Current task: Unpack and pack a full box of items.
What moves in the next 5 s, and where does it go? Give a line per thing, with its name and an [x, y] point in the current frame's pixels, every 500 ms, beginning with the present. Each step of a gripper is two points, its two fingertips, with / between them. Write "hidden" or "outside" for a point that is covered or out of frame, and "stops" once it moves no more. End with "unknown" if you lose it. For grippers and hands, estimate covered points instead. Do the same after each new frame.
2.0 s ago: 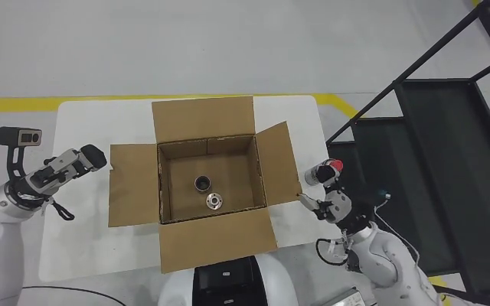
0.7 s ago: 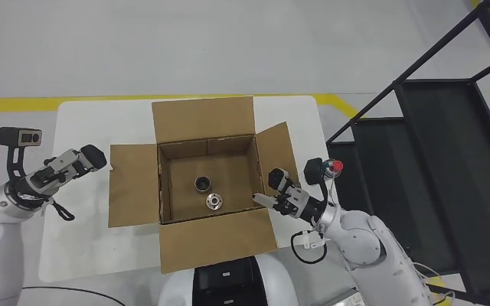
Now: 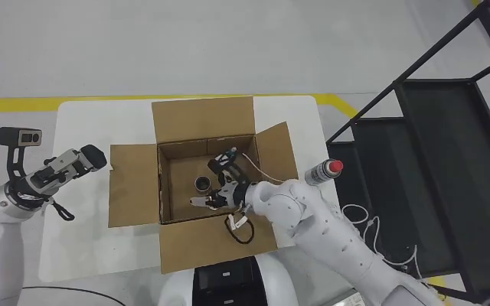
hollow metal cylinder: [202, 184] [202, 184] [202, 184] [202, 184] [202, 184] [204, 182] [217, 186] [240, 195] [253, 197] [267, 200] [282, 205]
robot's right gripper: [190, 203]/[221, 179] [191, 202]/[223, 174] [194, 206]/[225, 177] [184, 201]/[216, 174] [189, 192]/[207, 178] [189, 183]/[201, 173] [206, 186]/[220, 173] [241, 204]/[254, 191] [266, 206]/[278, 195] [266, 206]/[278, 195] [270, 204]/[282, 193]

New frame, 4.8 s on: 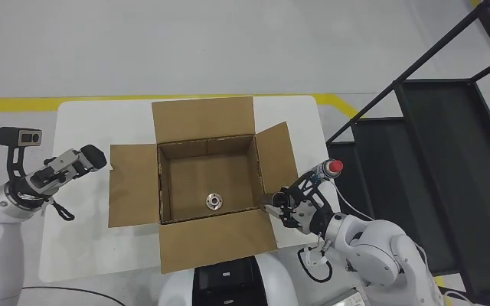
hollow metal cylinder: [275, 201] [294, 210] [313, 218] [327, 222] [323, 216] [319, 211] [316, 208] [315, 209] [315, 209] [315, 209] hidden
robot's right gripper: [266, 206]/[278, 195] [284, 209]/[295, 197] [314, 228]/[322, 214] [317, 225]/[328, 215] [312, 215]/[323, 206] [310, 206]/[322, 199] [306, 207]/[318, 201] [301, 211]/[326, 200] [298, 218]/[329, 196] [283, 226]/[310, 189] [237, 226]/[263, 181]

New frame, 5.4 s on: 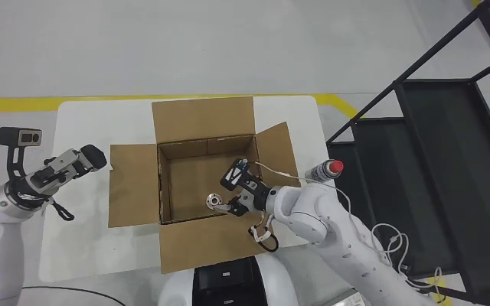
silver metal flange: [214, 201] [214, 201] [214, 201] [214, 201] [214, 201] hidden hidden hidden [214, 201] [212, 199] [207, 193]
robot's right gripper: [213, 212]/[241, 172] [213, 212]/[241, 172] [213, 212]/[241, 172] [213, 212]/[241, 172] [202, 209]/[225, 168] [196, 208]/[218, 169] [201, 210]/[221, 172] [208, 206]/[218, 182] [208, 212]/[218, 182] [212, 198]/[215, 192] [209, 194]/[211, 191]

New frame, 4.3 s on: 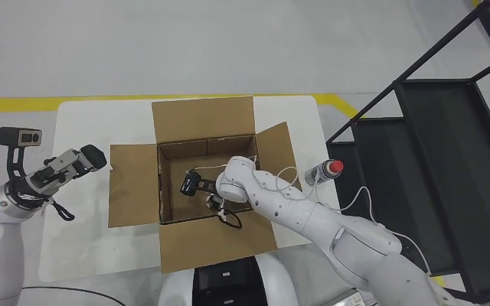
silver metal flange: [214, 201] [209, 195] [204, 190] [207, 191] [214, 198] [217, 200] [229, 203] [255, 209] [272, 215] [288, 220] [301, 224]
robot's right gripper: [210, 210]/[219, 186] [211, 195]/[213, 192] [204, 192]/[205, 188] [198, 191]/[200, 188] [218, 201]/[220, 197] [217, 203]/[220, 199] [217, 202]/[219, 198] [259, 212]/[261, 208] [293, 213]/[294, 211] [293, 213]/[295, 210] [303, 223]/[304, 221]

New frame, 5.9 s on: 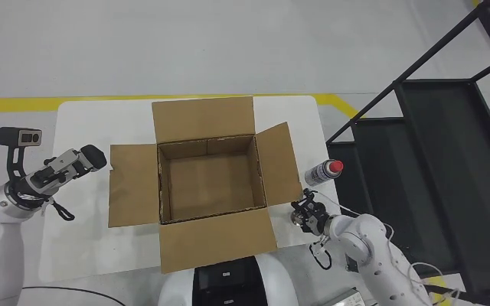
open cardboard box: [210, 180] [210, 180] [210, 180] [210, 180] [210, 180] [210, 180] [210, 180] [206, 176] [195, 168] [185, 166] [185, 169]
robot's left gripper: [105, 151]/[72, 154] [105, 151]/[72, 154] [105, 151]/[72, 154] [105, 151]/[72, 154] [104, 151]/[72, 154] [94, 171]/[96, 163] [120, 178]/[123, 177] [129, 168]/[129, 168] [108, 146]/[108, 146] [101, 149]/[100, 148] [56, 149]/[25, 150]
robot's right gripper: [297, 218]/[299, 216] [288, 224]/[301, 213] [284, 236]/[310, 207] [288, 243]/[312, 208] stops

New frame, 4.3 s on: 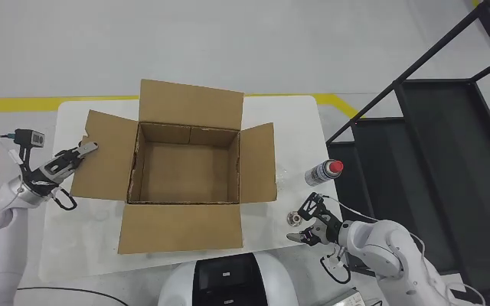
silver metal flange: [294, 219] [294, 219] [294, 219] [294, 219] [294, 219] [294, 219] [294, 219] [294, 219] [294, 219] [294, 219] [280, 227]
robot's left gripper: [98, 143]/[98, 143] [79, 150]/[67, 145] [47, 148]/[8, 152] stops
robot's right gripper: [286, 240]/[310, 206] [286, 240]/[310, 206] [286, 240]/[310, 206] [278, 240]/[300, 204] [277, 238]/[297, 204] [277, 237]/[298, 204] [283, 235]/[301, 205] [290, 223]/[296, 214] [292, 222]/[296, 216] [289, 220]/[294, 214] [280, 225]/[284, 217]

